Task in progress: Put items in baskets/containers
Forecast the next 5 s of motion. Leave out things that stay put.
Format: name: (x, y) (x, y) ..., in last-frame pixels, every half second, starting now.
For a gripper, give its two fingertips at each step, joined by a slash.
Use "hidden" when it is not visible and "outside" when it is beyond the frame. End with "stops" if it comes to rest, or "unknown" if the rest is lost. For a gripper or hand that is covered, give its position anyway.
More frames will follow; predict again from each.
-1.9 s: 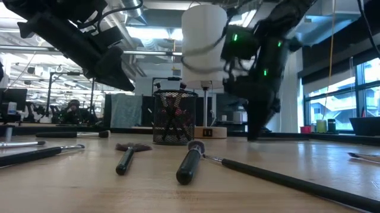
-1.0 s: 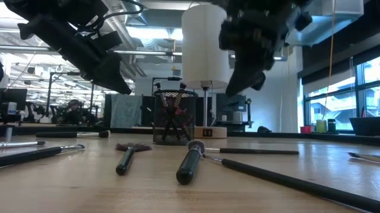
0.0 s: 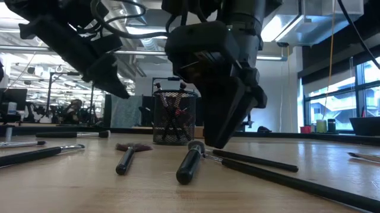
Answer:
thin black makeup brush: (252, 160) (251, 160) (251, 161) (254, 162) (259, 161) (281, 159) (304, 157) (290, 135) (234, 83) (180, 64) (169, 90)
robot's left gripper: (126, 97)/(128, 98) (118, 101)/(119, 102) (117, 99)/(119, 101) (117, 100)/(118, 101) (117, 100)/(118, 101) (116, 100)/(118, 102) (116, 101)/(117, 102) (115, 101)/(116, 103) (115, 101)/(116, 103) (114, 102)/(116, 103) (112, 103)/(113, 105)
robot's right gripper: (209, 143)/(217, 145) (231, 148)/(237, 148) (213, 146)/(220, 145) (223, 150)/(230, 149) (213, 141)/(220, 141) (213, 157)/(219, 157) (266, 164)/(268, 163) (265, 174)/(265, 173) (210, 61)/(211, 61) (164, 44)/(165, 45) (163, 73)/(164, 73)

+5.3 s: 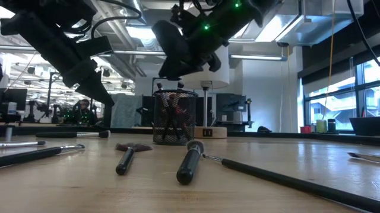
flat tan-bristled makeup brush: (367, 157) (367, 157) (367, 157) (367, 157) (364, 158) (325, 142) (233, 102) (171, 89) (172, 115) stops
robot's left gripper: (112, 103)/(114, 105) (112, 103)/(113, 105) (114, 102)/(116, 103) (118, 98)/(119, 100) (118, 99)/(119, 101) (118, 98)/(119, 100) (118, 99)/(120, 100) (116, 101)/(118, 102) (117, 100)/(118, 102) (96, 109)/(97, 110) (85, 116)/(86, 115)
robot's right gripper: (162, 74)/(168, 76) (237, 60)/(245, 66) (358, 112)/(367, 112) outside outside (280, 118)/(281, 119) (160, 36)/(161, 37) (167, 74)/(169, 75) (165, 70)/(172, 73) (199, 66)/(205, 68) (200, 69)/(205, 70)

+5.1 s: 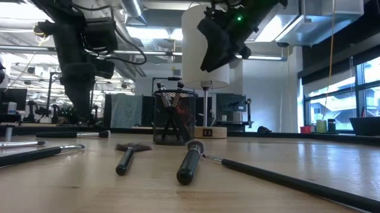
round-headed blush brush: (73, 134) (73, 134) (73, 134) (105, 101) (145, 60) (182, 45) (190, 71) (188, 98) (186, 107) stops
robot's left gripper: (86, 116)/(87, 115) (82, 125)/(84, 126) (76, 140)/(77, 141) (90, 126)/(91, 126) (154, 43)/(155, 41) (187, 37)/(189, 35) (193, 70)/(195, 68) (189, 70)/(194, 66) (180, 47)/(187, 42) (89, 100)/(92, 91) (21, 133)/(25, 128)
robot's right gripper: (203, 69)/(208, 71) (219, 49)/(224, 52) (231, 39)/(235, 43) (229, 35)/(233, 39) (230, 36)/(234, 40) (230, 36)/(234, 41) (231, 39)/(235, 43) (231, 39)/(235, 43) (232, 40)/(236, 44) (232, 40)/(236, 44) (234, 45)/(238, 49)

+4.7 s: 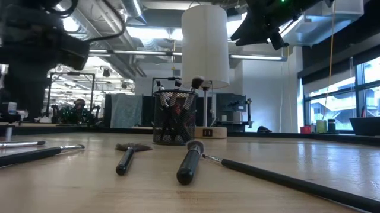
small dark-tipped eyeshadow brush: (19, 144) (19, 144) (18, 143) (65, 113) (132, 50) (173, 45) (183, 62) (184, 84) (179, 111) (176, 114) (176, 114)
robot's left gripper: (37, 118)/(40, 110) outside/(1, 148) (6, 146)/(6, 147) (67, 124)/(67, 124) (156, 23)/(157, 23) (178, 36)/(180, 35) (190, 47)/(191, 46) (192, 61)/(193, 60) (192, 72)/(197, 70) (176, 39)/(179, 34) (109, 85)/(114, 76)
robot's right gripper: (232, 40)/(236, 45) (235, 47)/(240, 51) stops

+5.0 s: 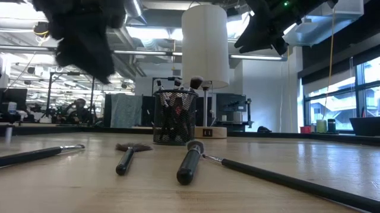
flat foundation brush: (37, 154) (37, 154) (35, 152) (32, 149) (60, 130) (132, 85) (194, 50) (187, 78) (175, 110) (172, 110) (169, 110)
robot's left gripper: (109, 85)/(114, 76) (40, 141)/(59, 133) (50, 161)/(67, 158) (22, 162)/(23, 163) (92, 111)/(93, 110) (156, 26)/(157, 26) (202, 35)/(204, 35) (194, 56)/(196, 56) (182, 73)/(183, 73) (181, 74)/(185, 72) (185, 63)/(193, 60)
robot's right gripper: (235, 47)/(239, 52) (231, 41)/(235, 45) (232, 44)/(237, 48) stops

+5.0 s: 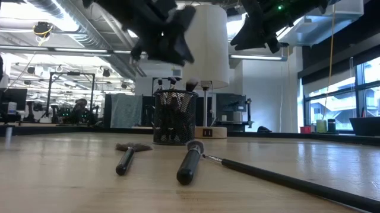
thick-handled powder brush: (190, 162) (190, 162) (190, 162) (190, 162) (190, 162) (190, 162) (190, 162) (190, 162) (189, 162) (173, 161) (150, 157)
fan makeup brush: (128, 157) (128, 157) (128, 157) (128, 157) (128, 157) (128, 157) (128, 157) (128, 157) (128, 157) (122, 157) (112, 156)
robot's left gripper: (185, 63)/(193, 60) (147, 68)/(150, 62) (120, 119)/(133, 111) (122, 147)/(147, 134) (98, 157)/(120, 149) (143, 105)/(154, 97) (182, 120)/(192, 114) (179, 133)/(191, 129) (169, 145)/(198, 136) (154, 172)/(178, 168) (156, 170)/(161, 169)
robot's right gripper: (231, 45)/(235, 49) (232, 46)/(236, 50) (234, 49)/(238, 54) (248, 67)/(252, 71) (249, 64)/(252, 69) (251, 63)/(254, 68) (261, 47)/(265, 53) (267, 43)/(269, 49) (268, 45)/(271, 50) stops

